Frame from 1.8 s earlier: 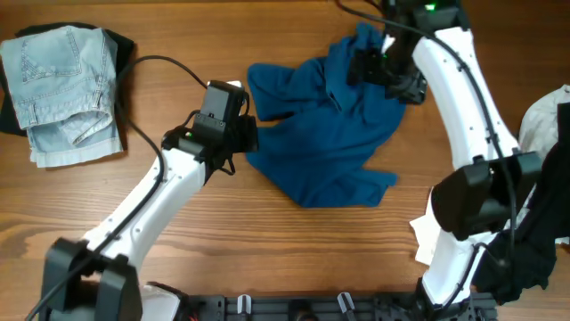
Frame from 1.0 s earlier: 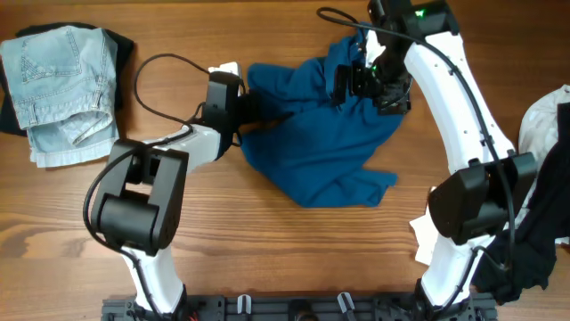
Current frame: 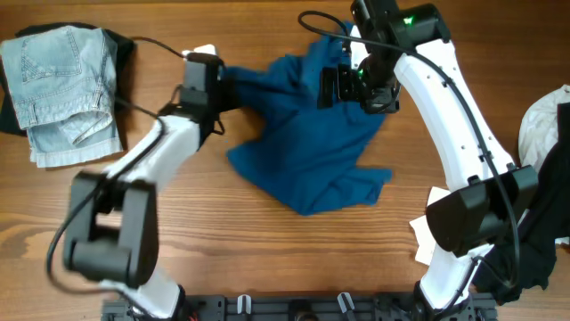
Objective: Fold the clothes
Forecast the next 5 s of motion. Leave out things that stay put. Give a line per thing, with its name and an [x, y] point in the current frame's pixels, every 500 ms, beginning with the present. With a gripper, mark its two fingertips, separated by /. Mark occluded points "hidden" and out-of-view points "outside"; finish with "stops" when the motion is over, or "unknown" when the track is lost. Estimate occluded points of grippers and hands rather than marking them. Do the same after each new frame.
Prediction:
blue shirt: [312, 127] [270, 132] [260, 133] [256, 134] [252, 135] [251, 136] [252, 136] [254, 137] [255, 137] [255, 137] [274, 104]
robot's left gripper: [225, 86]/[225, 86] [158, 76]/[158, 76] [148, 87]/[148, 87] [148, 92]/[148, 92] [143, 97]/[143, 97] stops
robot's right gripper: [320, 106]/[364, 110] [337, 139]/[360, 139] [300, 202]/[328, 195] [290, 208]/[309, 205] [304, 187]/[325, 188] [305, 194]/[324, 196] [335, 137]/[366, 146] [335, 155]/[363, 163] [330, 150]/[350, 155] [341, 153]/[343, 154] [361, 93]/[362, 93]

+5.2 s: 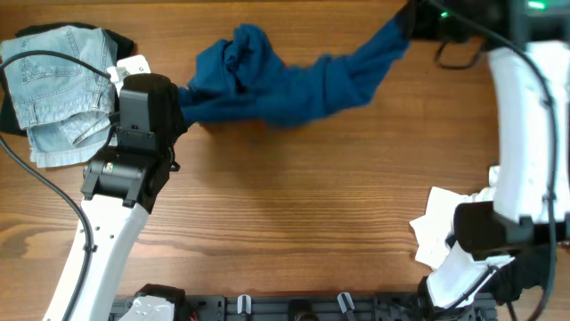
blue shirt: [287, 82] [327, 90] [354, 94] [367, 97] [325, 115] [267, 132] [278, 122] [255, 141] [220, 168] [237, 163] [318, 156]
robot's left gripper: [147, 101]/[147, 101] [148, 97]/[148, 97] [154, 97]/[154, 97] [187, 80]/[187, 80] [181, 83]/[181, 83] [34, 85]/[34, 85] [125, 61]/[125, 61] [137, 64]/[137, 64] [141, 63]/[141, 63] [285, 66]/[285, 66] [458, 101]/[459, 101]
robot's right gripper: [400, 18]/[400, 18] outside outside outside [552, 5]/[553, 5] [529, 10]/[530, 10] [497, 15]/[497, 15] [494, 25]/[496, 27] [463, 16]/[497, 37] [418, 21]/[449, 33] [418, 21]/[450, 33]

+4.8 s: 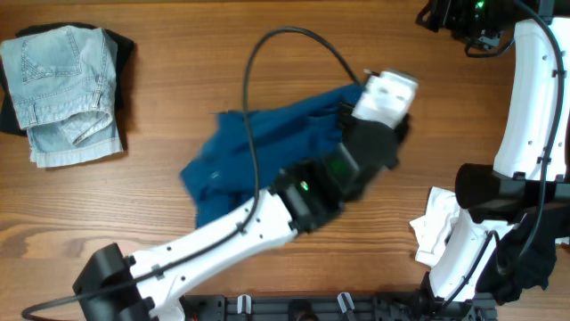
blue shirt: [278, 153] [379, 159] [317, 139] [295, 136] [289, 136] stops
robot's left gripper: [395, 81]/[395, 81] [399, 66]/[399, 66] [206, 30]/[206, 30] [159, 47]/[159, 47] [150, 63]/[151, 63] [151, 68]/[151, 68] [156, 69]/[156, 69] stops
robot's right gripper: [418, 21]/[450, 33] [418, 21]/[450, 33] [404, 22]/[432, 33] [300, 82]/[328, 84] [262, 129]/[285, 126] [249, 141]/[283, 138] [256, 126]/[278, 128] [295, 117]/[334, 119] [267, 128]/[306, 120] [264, 124]/[289, 117] [274, 125]/[288, 121]

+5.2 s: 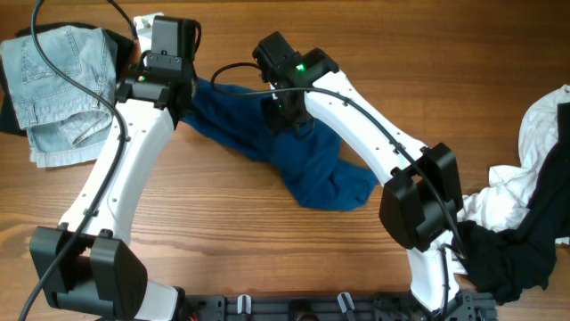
robot's right gripper: [282, 124]/[282, 124] [263, 126]/[303, 114] [259, 122]/[290, 112] [271, 129]/[285, 124] [280, 122]/[281, 122] [369, 47]/[370, 47] [359, 84]/[381, 84] [296, 122]/[323, 120] [275, 140]/[297, 137] [285, 141]/[285, 141] [305, 118]/[306, 118]

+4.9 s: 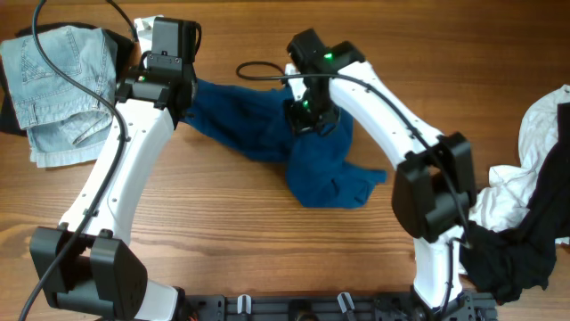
blue shirt: [290, 135] [291, 113] [326, 102] [350, 67] [356, 56] [333, 54] [291, 60] [286, 73] [282, 86] [278, 97] [279, 98]
robot's left gripper: [157, 71]/[157, 71] [157, 72]/[157, 72] [166, 67]/[166, 67] [171, 60]/[171, 60] [171, 50]/[171, 50] outside outside outside outside outside outside
robot's right gripper: [297, 130]/[298, 130] [376, 70]/[376, 70] [455, 35]/[456, 35] outside outside outside outside outside outside [390, 55]/[425, 70] [333, 135]/[361, 147]

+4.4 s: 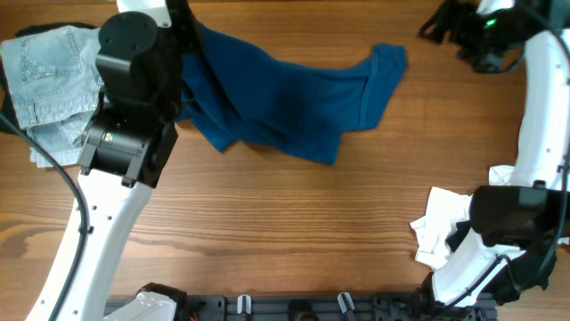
blue shirt: [278, 96] [278, 98] [279, 100] [280, 102] [280, 102] [280, 103] [276, 100] [274, 95] [329, 75] [320, 78] [299, 86]
robot's left gripper: outside outside outside outside [171, 0]/[171, 0] [172, 2]/[172, 2] [172, 3]/[172, 3] [173, 9]/[173, 9] outside outside [89, 48]/[89, 48]
robot's right gripper: [417, 36]/[453, 55] [334, 119]/[364, 132] [313, 160]/[334, 166] [310, 161]/[334, 168] [339, 158]/[361, 164] [312, 162]/[342, 159] [321, 154]/[322, 154] [361, 53]/[362, 53] outside outside outside

